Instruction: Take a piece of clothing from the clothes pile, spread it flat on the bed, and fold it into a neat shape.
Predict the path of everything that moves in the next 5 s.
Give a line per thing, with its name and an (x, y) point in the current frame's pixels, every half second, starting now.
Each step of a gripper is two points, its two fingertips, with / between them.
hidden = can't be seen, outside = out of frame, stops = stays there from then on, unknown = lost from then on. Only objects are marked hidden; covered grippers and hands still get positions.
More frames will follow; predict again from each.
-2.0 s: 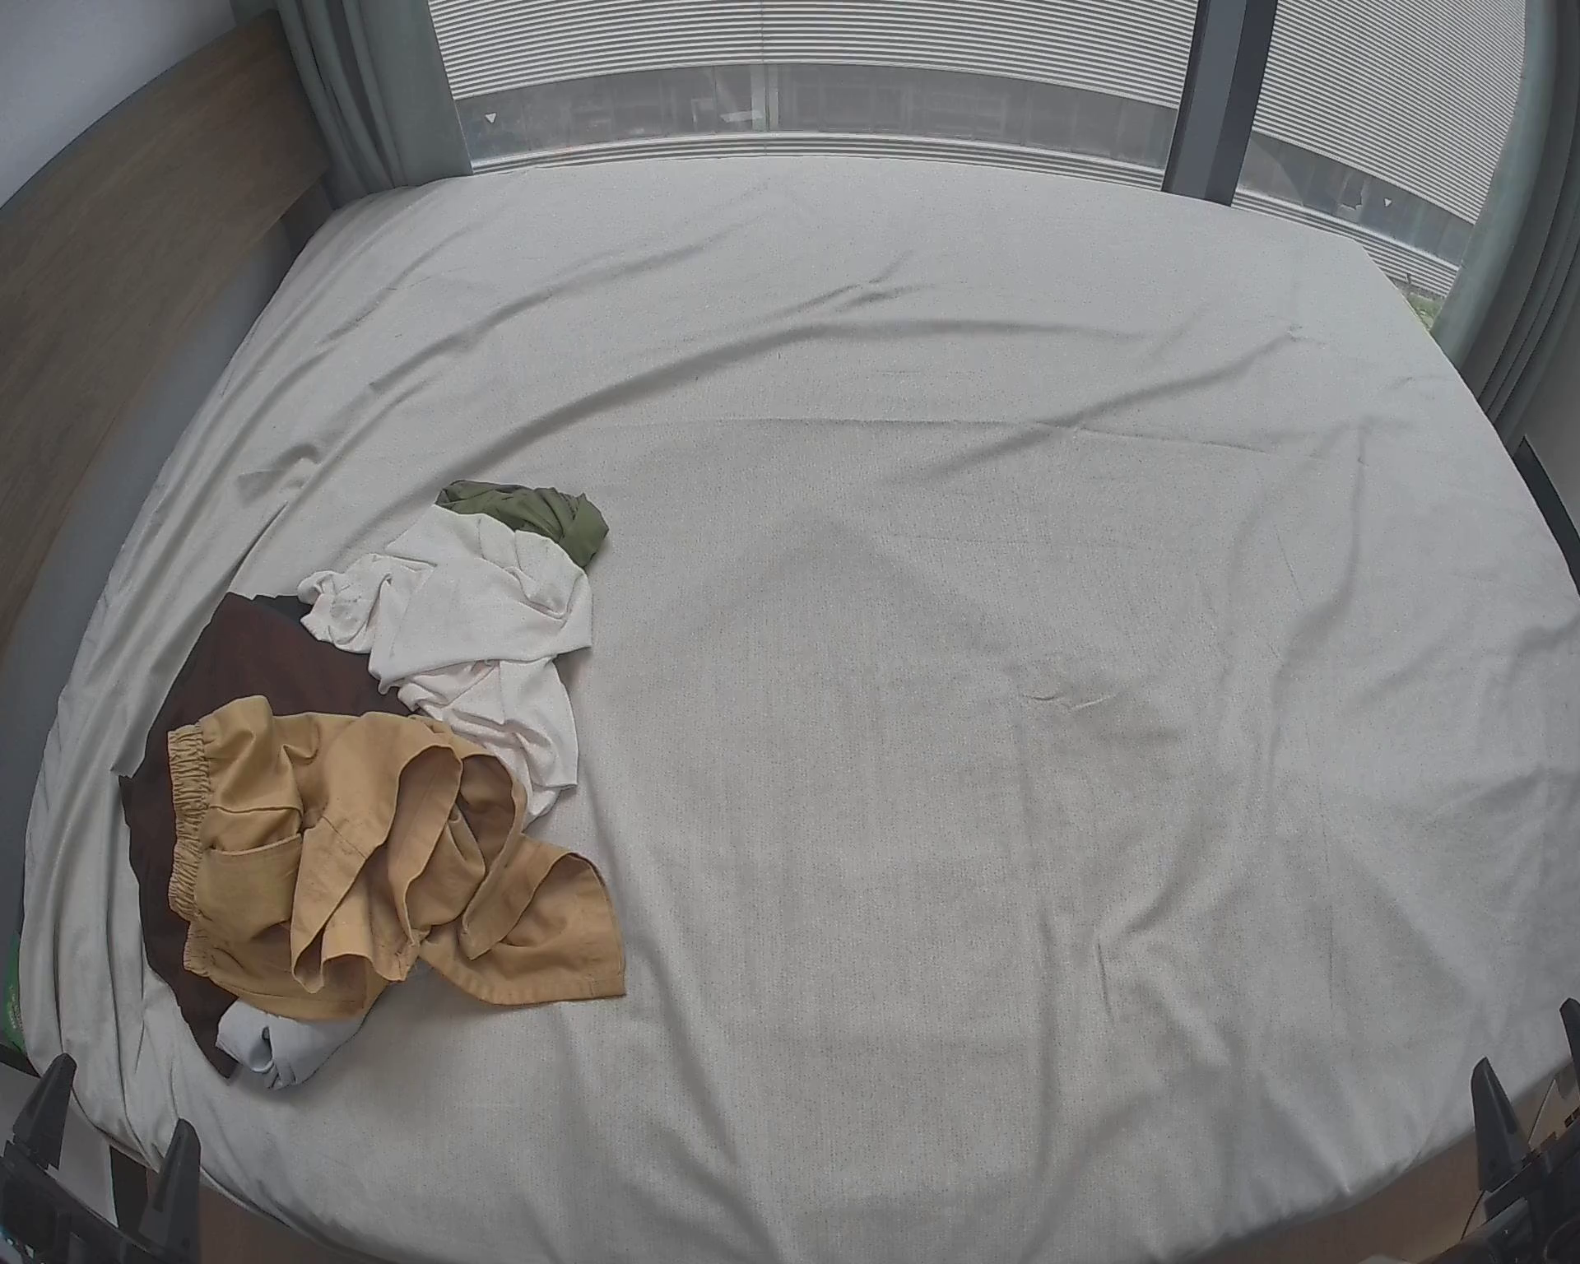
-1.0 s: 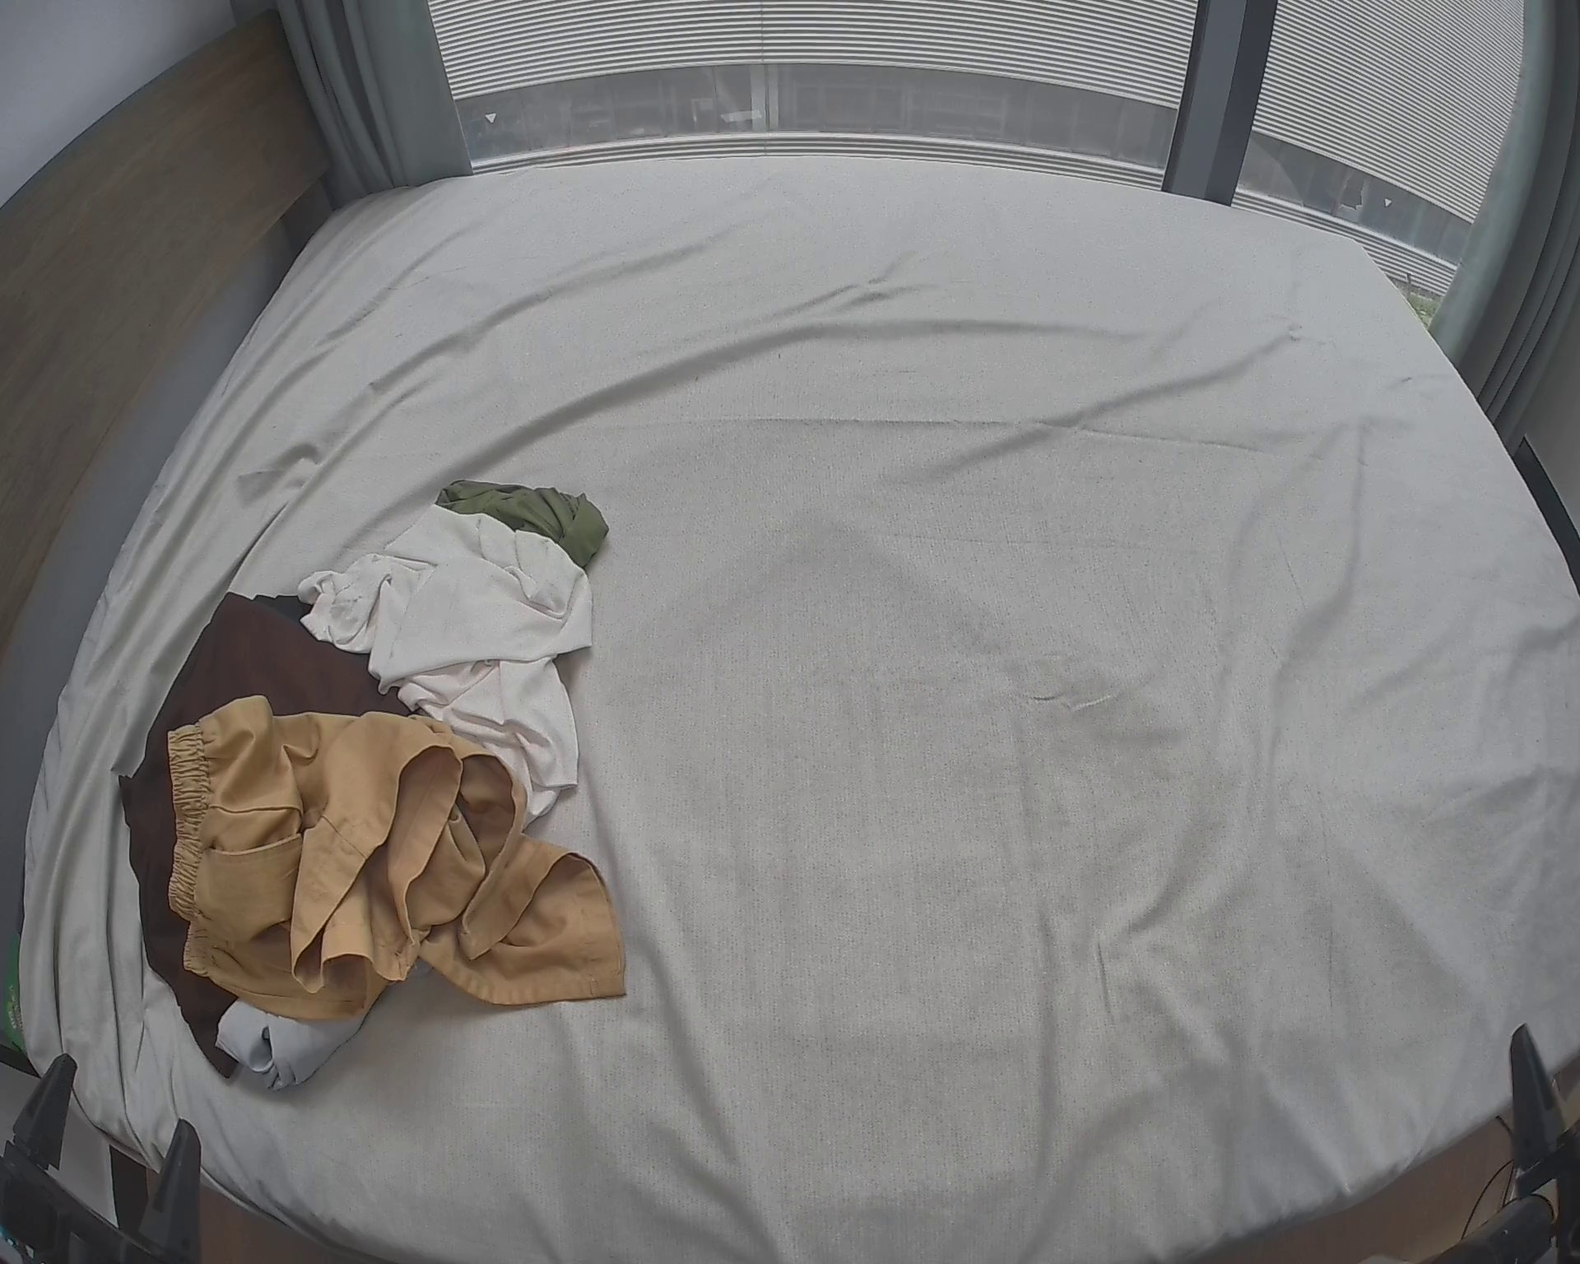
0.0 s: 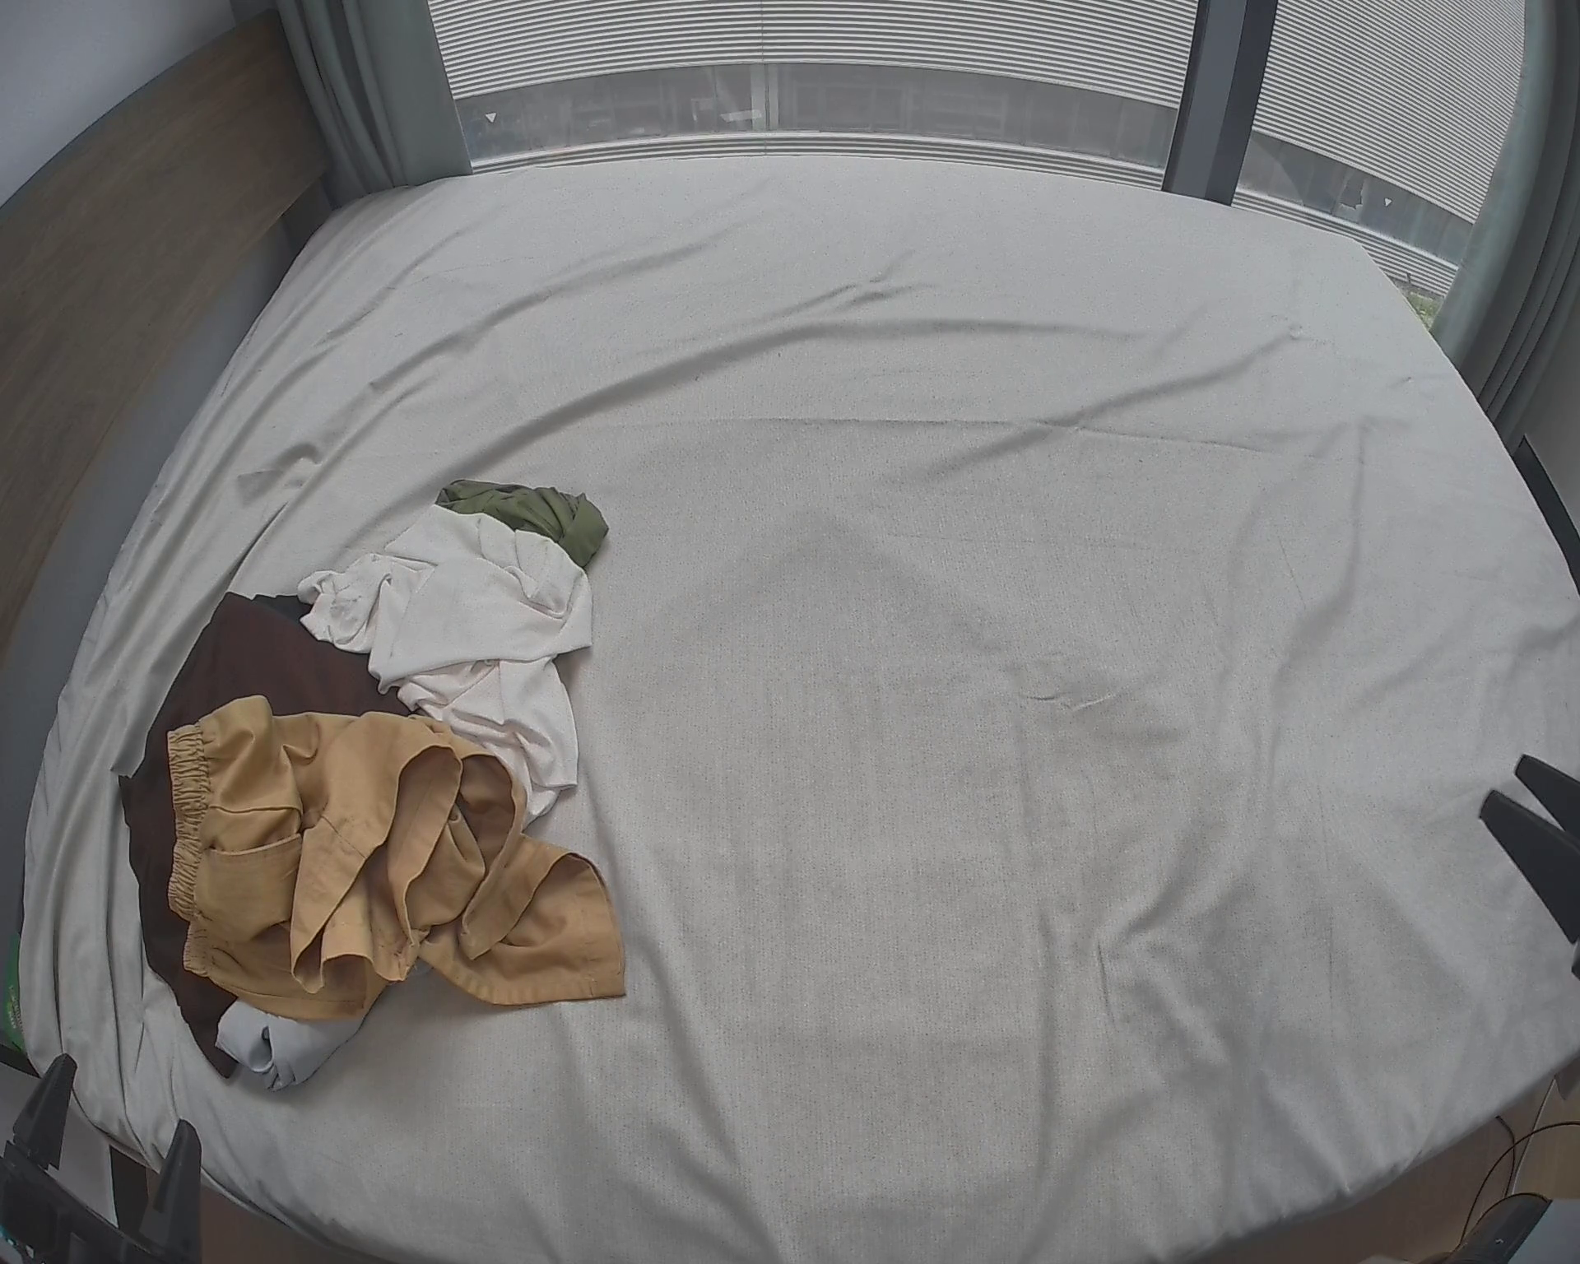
robot's right gripper: (1484, 774)/(1515, 744) (1276, 667)/(1338, 659) (1046, 658)/(1141, 647) (846, 713)/(961, 698) (710, 809)/(831, 782) (614, 900)/(733, 866) (549, 959)/(666, 932) (527, 982)/(641, 959) (515, 981)/(627, 963) (528, 974)/(606, 963) (581, 965)/(588, 965)

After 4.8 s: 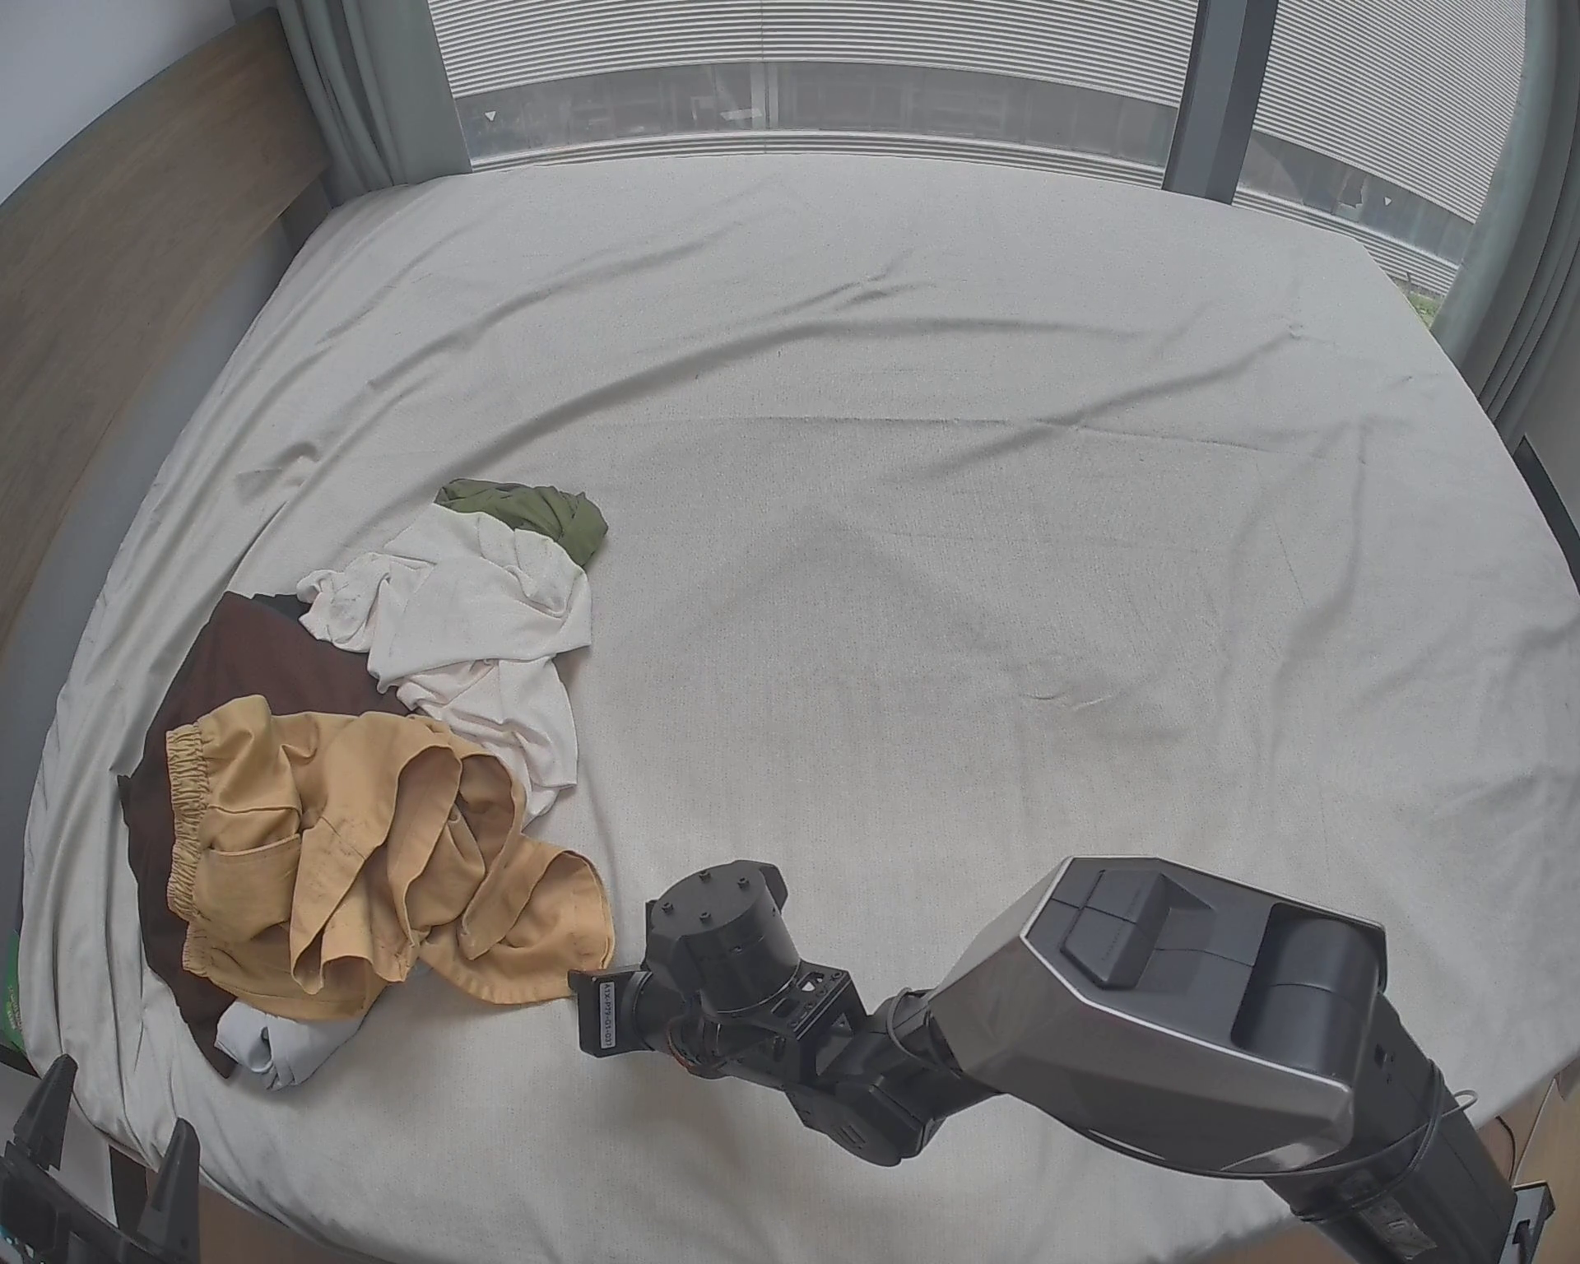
tan drawstring shorts: (380, 864) (397, 869) (414, 873) (442, 882) (493, 898) (563, 916) (630, 931) (693, 945) (755, 958) (779, 965) (793, 970)
robot's right gripper: (572, 965)/(579, 964) (613, 979)/(620, 978) (689, 964)/(696, 964) (759, 958)/(767, 957) (835, 956)/(842, 955) (924, 952)/(931, 951) (998, 938)/(1005, 937) (1071, 935)/(1077, 935) (1141, 959)/(1147, 959) (1184, 983)/(1190, 983) (1183, 1003)/(1190, 1002)

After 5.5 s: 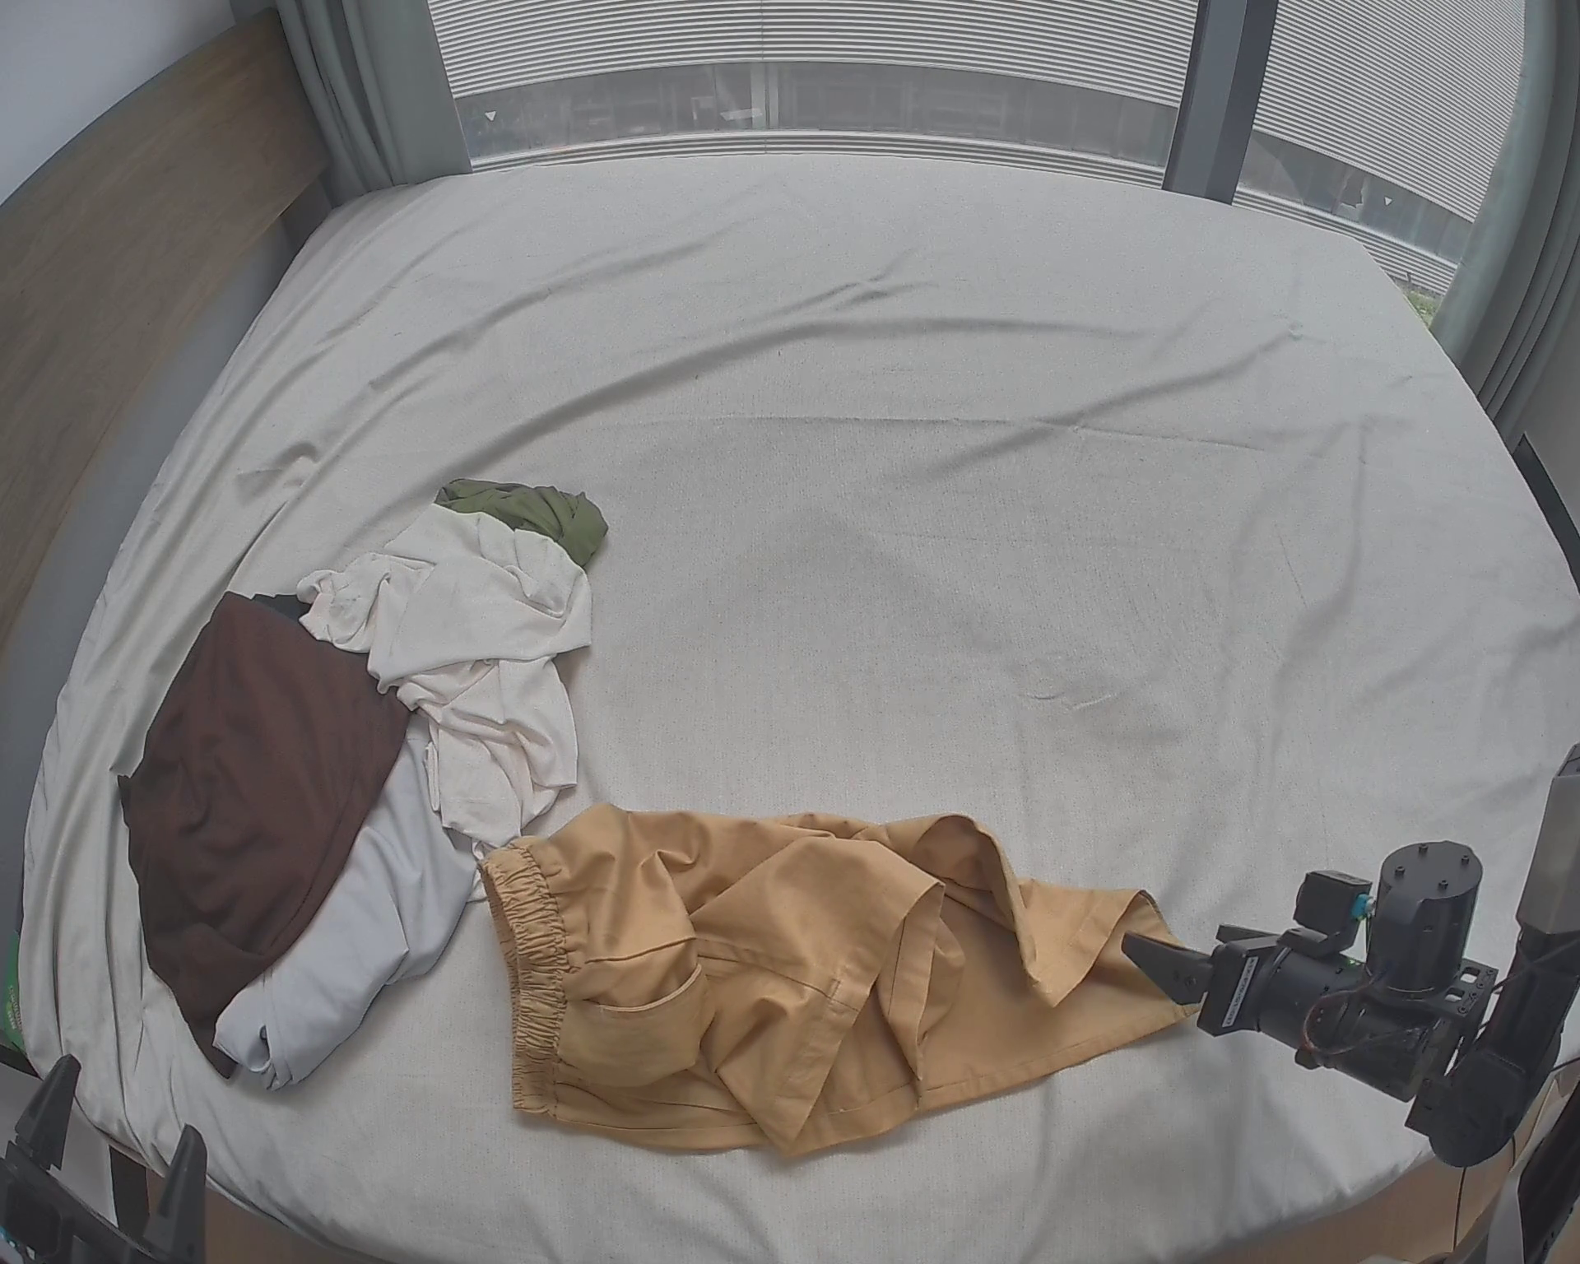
robot's left gripper: (76, 1057)/(190, 1129) (54, 1036)/(167, 1115) outside/(66, 1025) (100, 780)/(164, 857) (315, 748)/(399, 805) (398, 870)/(484, 926) (447, 916)/(531, 969) (483, 935)/(565, 989) (501, 960)/(582, 1011) (520, 953)/(600, 1002) (555, 983)/(624, 1018)
robot's right gripper: (1130, 925)/(1222, 918) (1059, 875)/(1143, 839) (940, 917)/(998, 838) (945, 879)/(994, 818) (970, 849)/(1014, 797) (992, 838)/(1034, 793) stops

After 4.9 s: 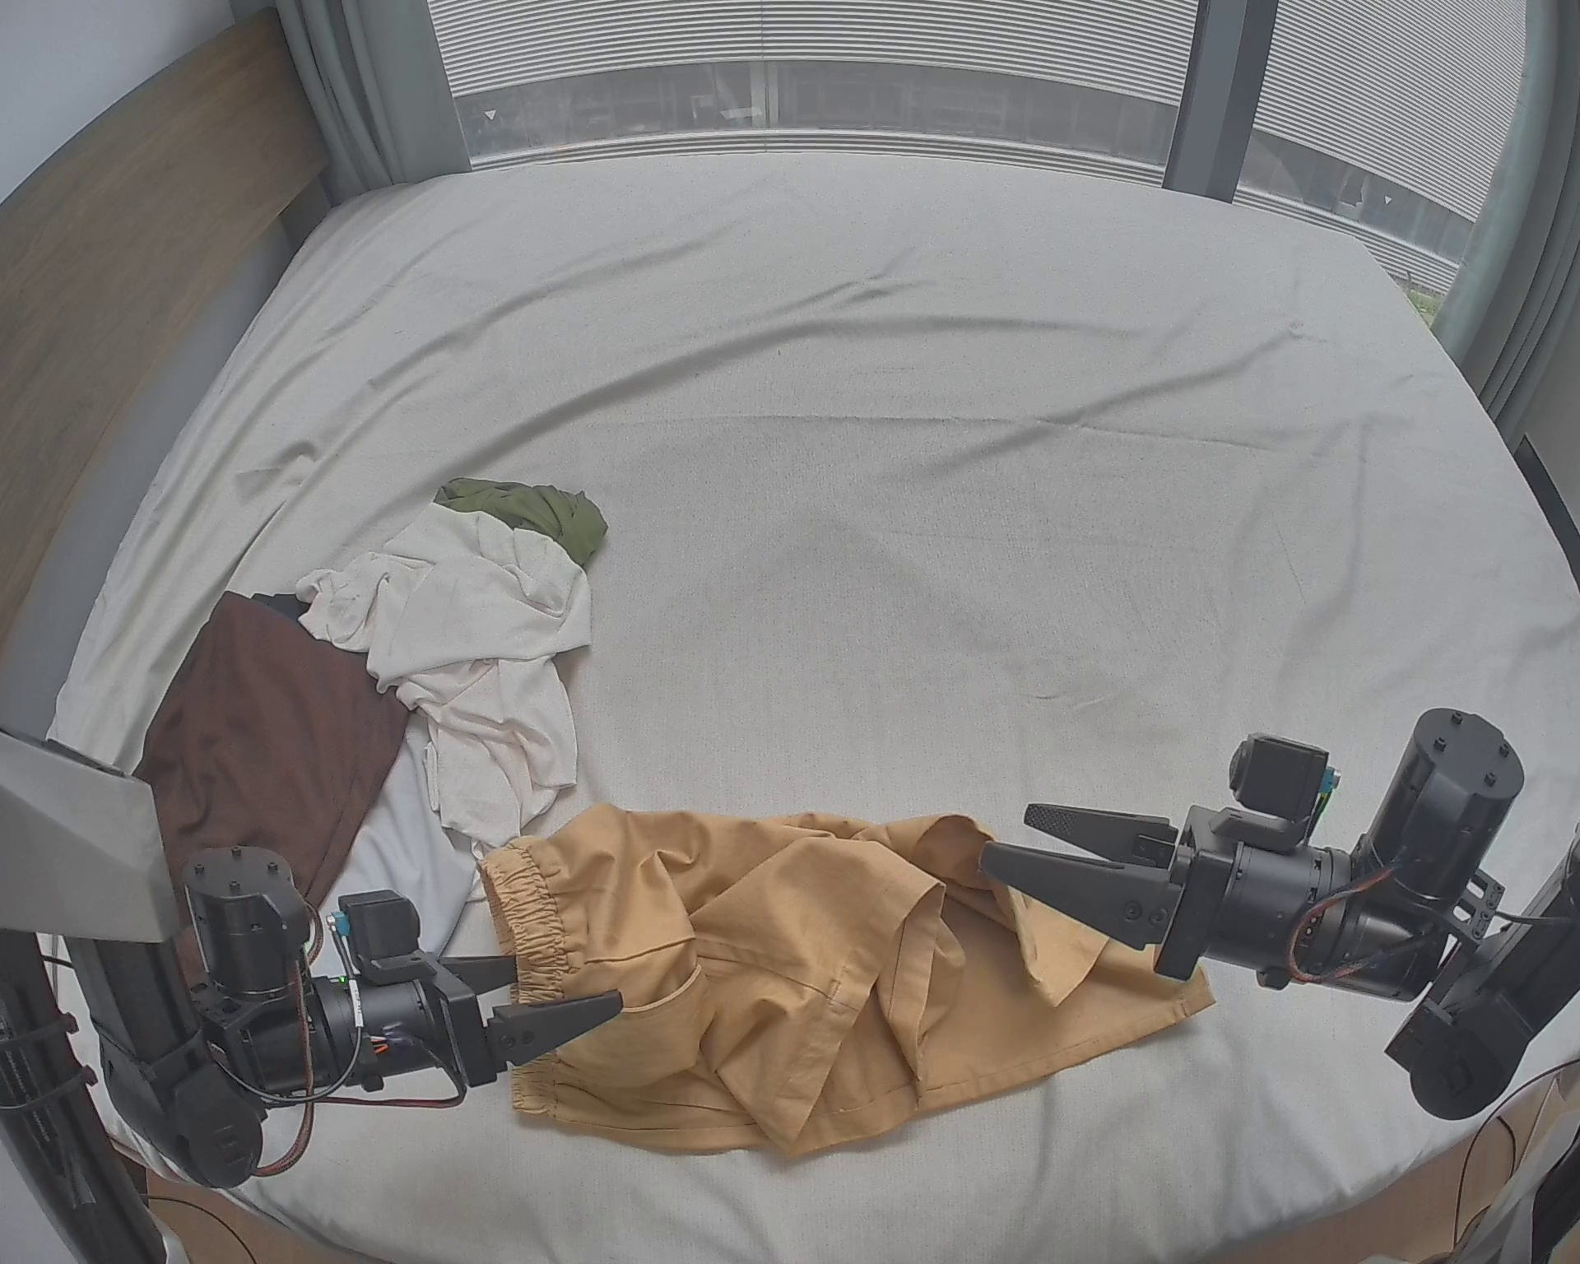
robot's left gripper: (546, 969)/(617, 1007) (576, 995)/(641, 1028) (600, 990)/(662, 1025) (621, 991)/(684, 1026) (651, 1000)/(657, 1003) (646, 961)/(650, 964) (631, 917)/(635, 919) (624, 903)/(628, 906) (617, 877)/(621, 880) (614, 845)/(618, 847) (607, 831)/(611, 833)
robot's right gripper: (991, 845)/(1034, 804) (990, 849)/(1033, 807) (990, 852)/(1034, 810) (992, 851)/(1036, 809) (992, 851)/(1036, 809) (987, 859)/(1031, 815) (933, 947)/(988, 899) (864, 1021)/(935, 976) (823, 1027)/(903, 987) (796, 1034)/(878, 993) (787, 1020)/(868, 973)

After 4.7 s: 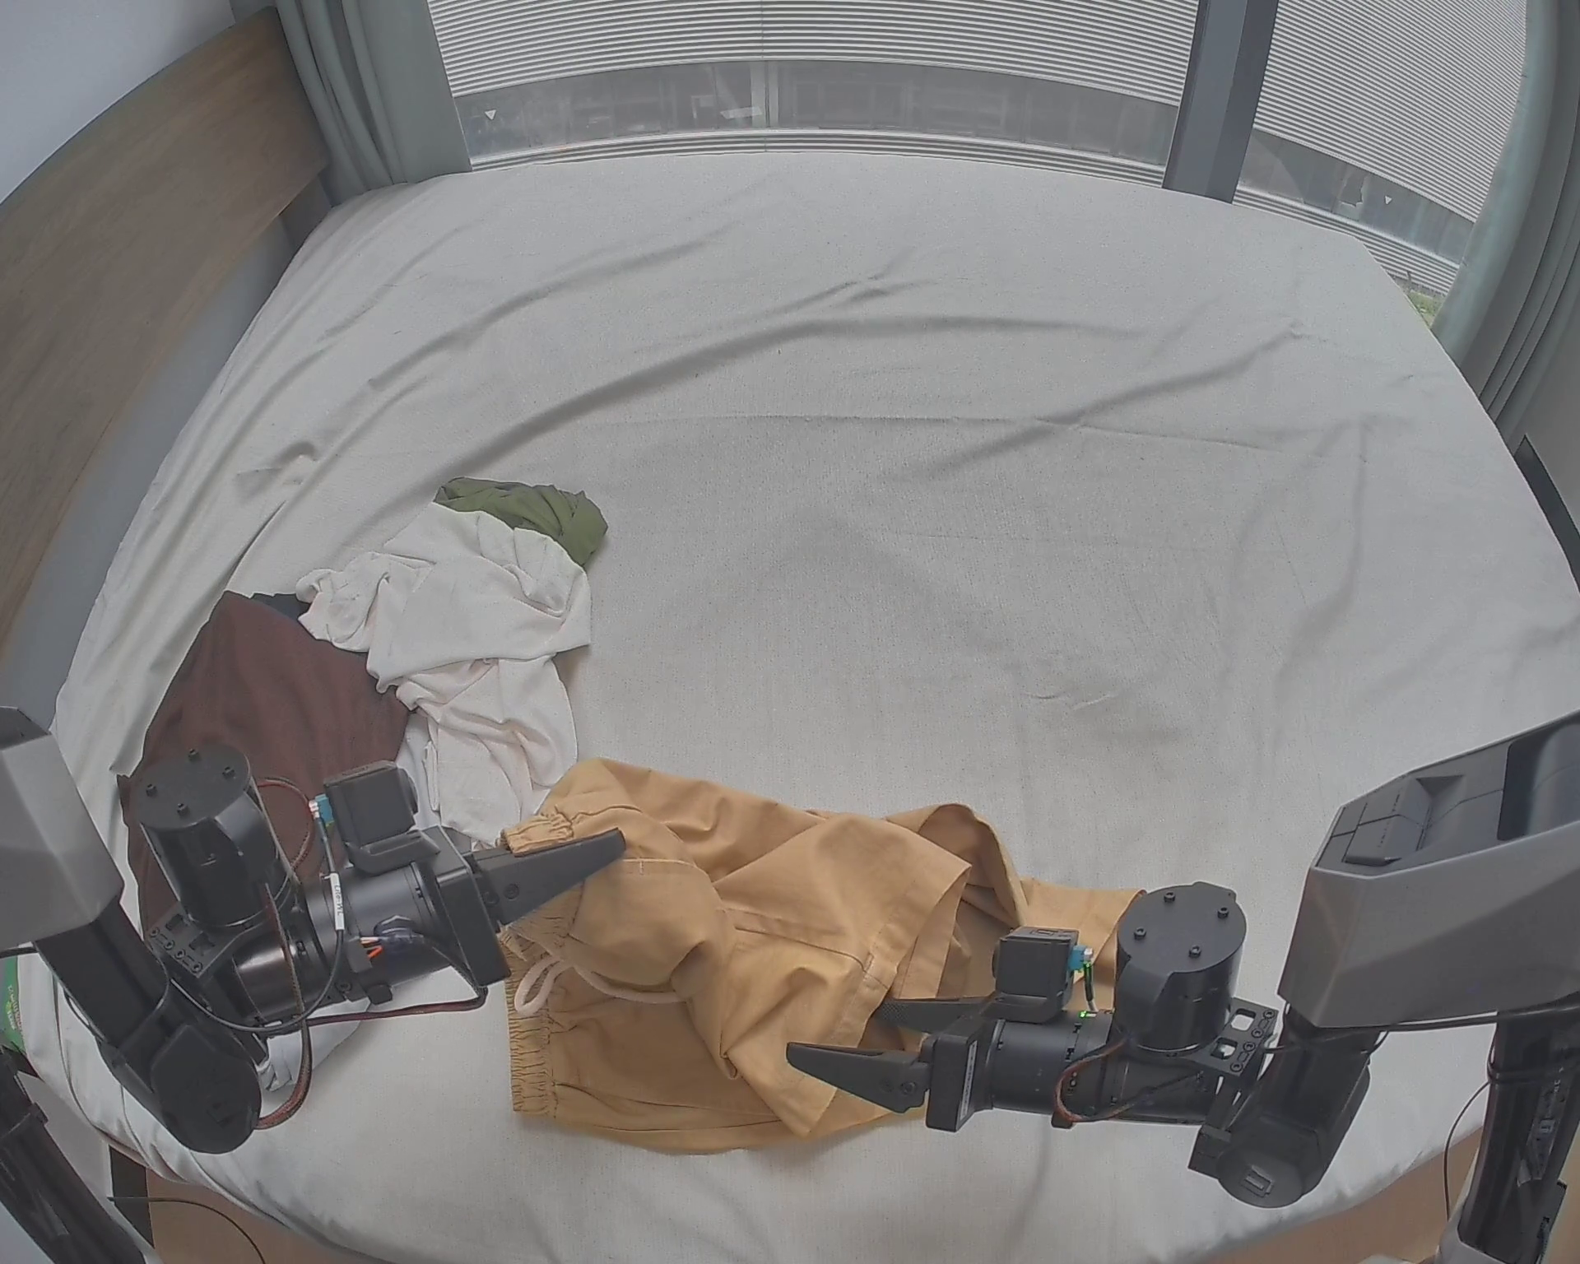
tan drawstring shorts: (807, 963) (807, 963) (806, 961) (805, 960) (805, 960) (805, 960) (805, 960) (805, 956) (808, 943) (811, 928) (815, 913)
robot's left gripper: (613, 837)/(617, 839) (605, 830)/(609, 832) (600, 822)/(604, 824) (598, 817)/(602, 819) (600, 818)/(604, 820) (601, 819)/(605, 822) (600, 817)/(604, 820) (600, 810)/(604, 812) (566, 764)/(570, 766) (563, 762)/(567, 765) (551, 719)/(555, 721)
robot's right gripper: (789, 1042)/(871, 999) (789, 998)/(870, 951) (757, 978)/(839, 931) (711, 981)/(796, 934) (767, 941)/(771, 939) (765, 936)/(816, 911) (768, 907)/(803, 892) (794, 880)/(798, 878) (909, 754)/(912, 753) (979, 686)/(981, 686) (1025, 672)/(1027, 671)

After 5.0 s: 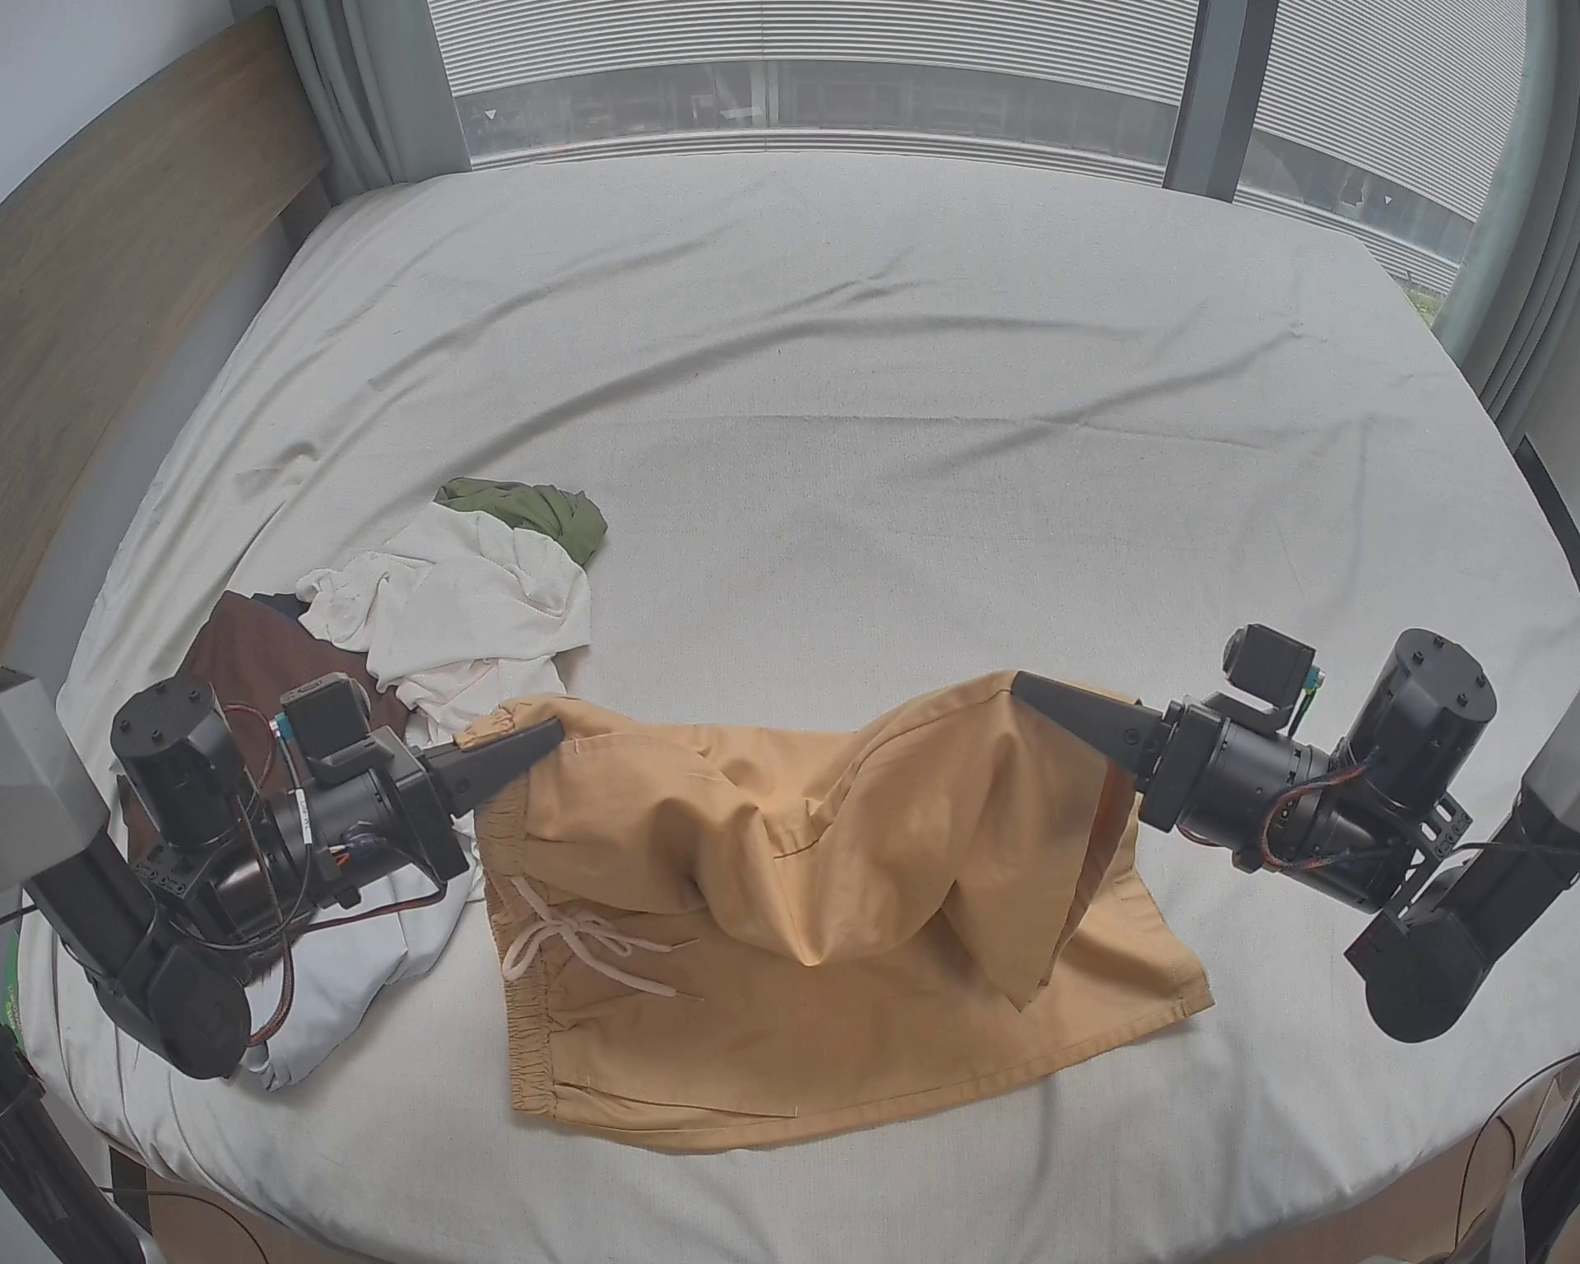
tan drawstring shorts: (815, 913) (813, 887) (811, 859) (809, 826) (818, 823) (826, 818) (833, 805) (834, 800) (828, 790) stops
robot's left gripper: (551, 719)/(555, 721) (520, 640)/(524, 641) (485, 572)/(489, 572) (478, 550)/(482, 549) (488, 582)/(492, 581) (502, 612)/(506, 612) (489, 632)/(491, 633) (475, 624)/(478, 625) (471, 615)/(474, 615) (454, 546)/(457, 545) (465, 560)/(469, 558)
robot's right gripper: (1025, 672)/(1027, 671) (1067, 645)/(1069, 645) (1102, 620)/(1103, 621) (1141, 597)/(1141, 598) (1169, 558)/(1170, 560) (1194, 533)/(1195, 535) (1218, 517)/(1219, 519) (1226, 516)/(1226, 518) (1226, 520)/(1227, 522) (1192, 495)/(1192, 497) (1159, 476)/(1160, 478)

